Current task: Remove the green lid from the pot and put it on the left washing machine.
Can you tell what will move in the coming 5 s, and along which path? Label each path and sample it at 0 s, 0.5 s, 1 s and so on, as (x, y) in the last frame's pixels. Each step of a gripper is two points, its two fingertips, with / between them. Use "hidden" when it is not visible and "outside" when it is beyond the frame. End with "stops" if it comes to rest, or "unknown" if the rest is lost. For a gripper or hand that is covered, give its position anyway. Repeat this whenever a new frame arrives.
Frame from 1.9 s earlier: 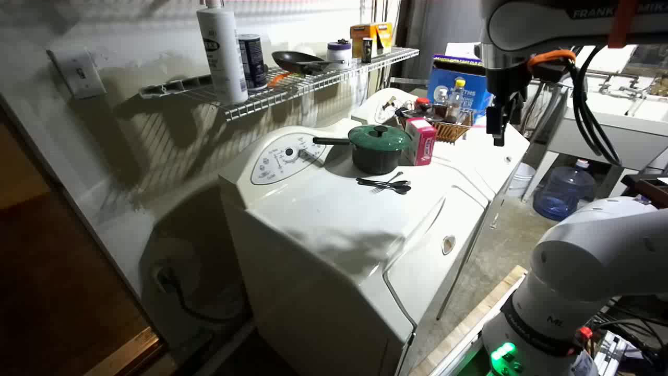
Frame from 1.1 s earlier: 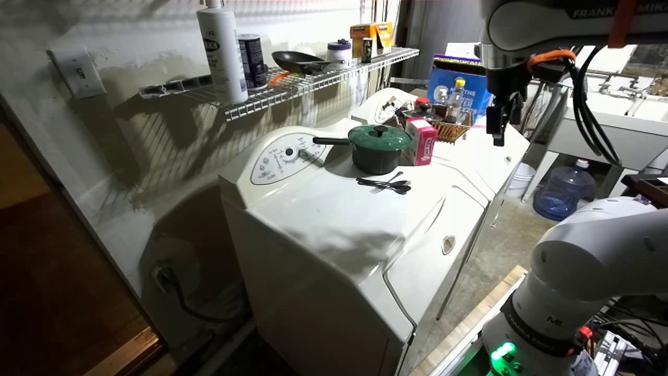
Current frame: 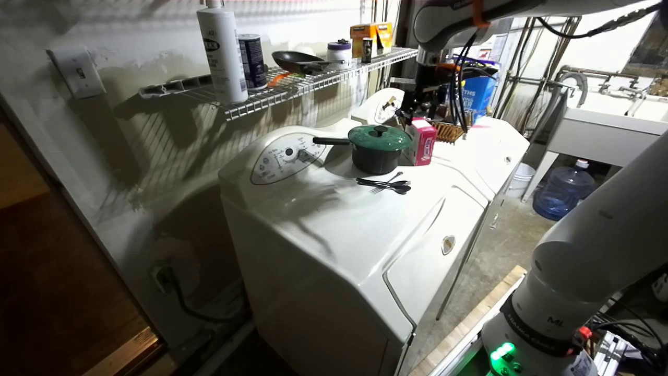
gripper: (431, 118)/(410, 124) (405, 118)/(384, 121) (397, 122)/(377, 124) (392, 125)/(372, 127) (391, 129)/(371, 130) (389, 130)/(372, 130) (390, 129)/(373, 130) (387, 131)/(374, 131) (388, 130)/(375, 131) (389, 125)/(376, 127) (394, 117)/(381, 120)

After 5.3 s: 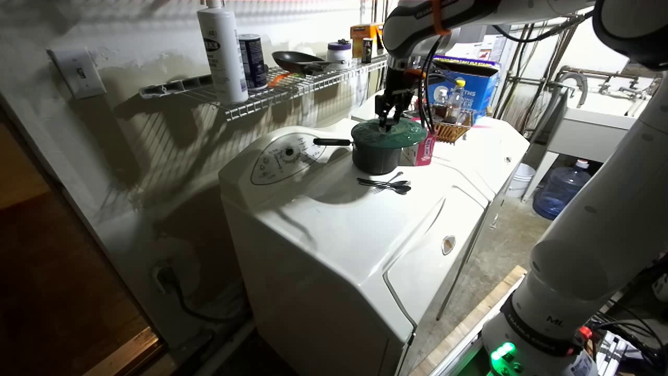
green pot lid: (388, 133) (381, 146) (374, 160) (368, 172) (361, 185) (352, 191) (340, 192) (328, 193) (321, 197) stops
gripper: (395, 122)/(383, 126) (388, 135)/(378, 141) (379, 146)/(370, 153) (379, 147)/(371, 153) (368, 171)/(363, 179) (348, 174)/(345, 185) (336, 175)/(334, 185) (330, 179)/(329, 189) (322, 184)/(322, 193) (319, 186)/(319, 195) (314, 163)/(312, 177)

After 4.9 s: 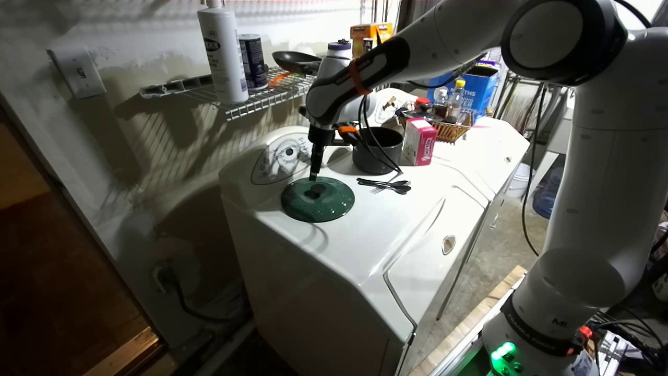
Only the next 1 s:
gripper: (313, 167)/(312, 180) (336, 158)/(330, 170) (363, 137)/(347, 145)

